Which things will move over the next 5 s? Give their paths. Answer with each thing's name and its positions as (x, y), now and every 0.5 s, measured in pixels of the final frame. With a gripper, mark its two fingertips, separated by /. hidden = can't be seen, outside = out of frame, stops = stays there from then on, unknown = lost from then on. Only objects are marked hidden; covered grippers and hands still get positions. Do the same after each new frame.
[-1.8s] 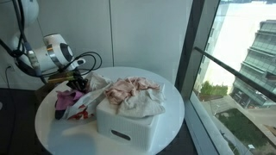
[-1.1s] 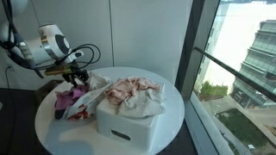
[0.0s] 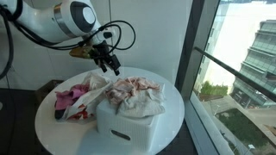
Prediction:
pale pink cloth: (129, 89) (129, 89) (129, 90) (129, 89) (129, 79) (102, 65) (50, 54) (20, 63) (35, 65) (51, 59) (59, 58)
gripper: (118, 75)/(106, 72) (123, 88)/(111, 84) (126, 95)/(116, 92) (122, 96)/(119, 94) (121, 80)/(119, 78) (98, 53)/(96, 52) (41, 36)/(37, 36) (12, 43)/(7, 44) (31, 52)/(27, 53) (48, 47)/(44, 48) (55, 44)/(51, 46)

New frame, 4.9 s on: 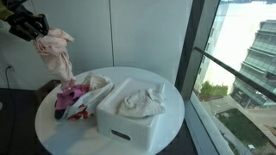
pale pink cloth: (56, 55) (68, 69) (72, 83) (76, 82) (76, 90) (83, 91) (89, 92) stops
dark navy cloth: (60, 112) (60, 112) (60, 112) (60, 112) (60, 112) (61, 109) (63, 107) (62, 106) stops
gripper: (53, 41)/(49, 42) (68, 60)/(64, 62) (69, 77)/(66, 79) (74, 76)/(71, 78) (74, 88)/(71, 89) (86, 93)/(83, 94) (88, 97)/(86, 98) (91, 95)/(83, 97) (87, 85)/(74, 86) (68, 86)/(53, 87) (45, 99)/(26, 100)

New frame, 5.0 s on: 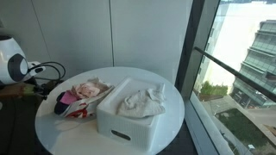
pale pink cloth: (88, 90) (88, 90) (89, 90) (92, 90) (94, 89) (97, 88) (99, 87) (100, 87) (101, 86) (102, 86) (104, 84)
white and red plastic bag: (85, 99) (85, 99) (85, 99) (87, 99) (89, 99) (91, 98) (93, 97) (93, 96) (95, 96) (96, 96) (98, 95)
magenta cloth: (71, 97) (71, 97) (71, 97) (74, 97) (77, 96) (80, 95) (83, 94) (84, 93) (86, 93) (88, 93) (91, 92)
dark navy cloth: (61, 106) (61, 106) (61, 106) (64, 106) (68, 106) (71, 105) (74, 104) (76, 103) (78, 103) (80, 103) (84, 103)
gripper: (45, 99)/(26, 100) (50, 103)/(30, 105) (55, 105)/(36, 106) (66, 106)/(50, 107) (63, 109)/(45, 111) (66, 109)/(50, 111) (71, 108)/(55, 110) (71, 105)/(55, 108) (76, 104)/(60, 107) (77, 106)/(62, 109) (82, 108)/(68, 111)

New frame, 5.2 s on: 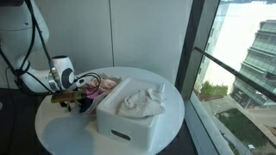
white and red plastic bag: (99, 95) (97, 95) (97, 95) (95, 94) (92, 92) (90, 92) (88, 94) (86, 95) stops
magenta cloth: (93, 91) (91, 92) (91, 92) (92, 89) (93, 87) (93, 85) (92, 87) stops
dark navy cloth: (85, 103) (82, 103) (82, 102) (83, 96) (84, 89) (83, 86) (81, 88) (79, 91) stops
gripper: (82, 109)/(70, 111) (78, 109)/(75, 110) (77, 108)/(77, 108) (74, 99)/(74, 99) (74, 84)/(74, 84) (71, 79)/(70, 79) (60, 93)/(60, 93) (67, 86)/(60, 87) (80, 76)/(68, 74) (110, 77)/(99, 71) (131, 89)/(118, 81)

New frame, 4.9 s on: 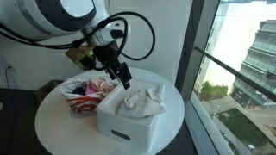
off-white towel: (141, 104) (141, 104) (142, 104) (138, 100) (126, 87) (103, 80) (85, 83) (78, 86) (79, 86) (82, 87) (85, 85)
gripper: (128, 87)/(115, 80) (137, 93)/(123, 86) (141, 107)/(128, 99) (140, 107)/(133, 103) (130, 94)/(127, 94) (99, 76)/(95, 76) (84, 84)/(81, 85) (76, 86)/(73, 87) (80, 85)/(76, 87) (79, 87)/(75, 89) (83, 85)/(80, 88)

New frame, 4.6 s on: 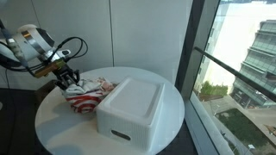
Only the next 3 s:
gripper: (80, 88)/(76, 90) (83, 84)/(80, 86) (85, 85)/(82, 87) (86, 92)/(83, 94) (90, 94)/(85, 98) (84, 88)/(71, 95) (71, 69)/(55, 74)

